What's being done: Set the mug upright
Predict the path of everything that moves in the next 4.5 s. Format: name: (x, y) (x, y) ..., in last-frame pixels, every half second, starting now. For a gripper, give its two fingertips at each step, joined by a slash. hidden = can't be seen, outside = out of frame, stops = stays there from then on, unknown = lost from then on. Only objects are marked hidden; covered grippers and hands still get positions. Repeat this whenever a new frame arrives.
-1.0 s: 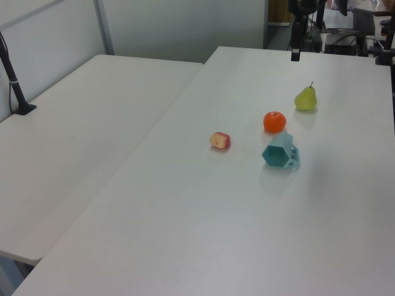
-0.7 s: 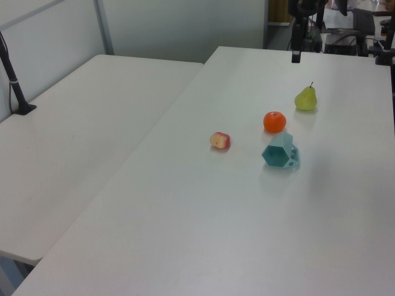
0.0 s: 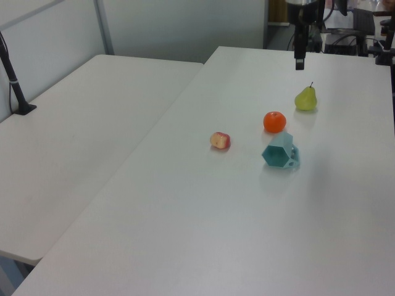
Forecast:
teal hexagonal mug: (281, 152) (281, 152) (281, 152) (281, 152) (281, 151) (280, 141) (275, 131) (269, 129) (267, 151) (270, 154)
gripper: (302, 54)/(300, 69) (298, 74)/(296, 96) (289, 107)/(286, 136) (285, 130)/(281, 157) (285, 132)/(280, 151) (284, 130)/(283, 133) (286, 120)/(285, 122) (272, 122)/(271, 124) (265, 147)/(265, 148) (264, 146)/(265, 151)

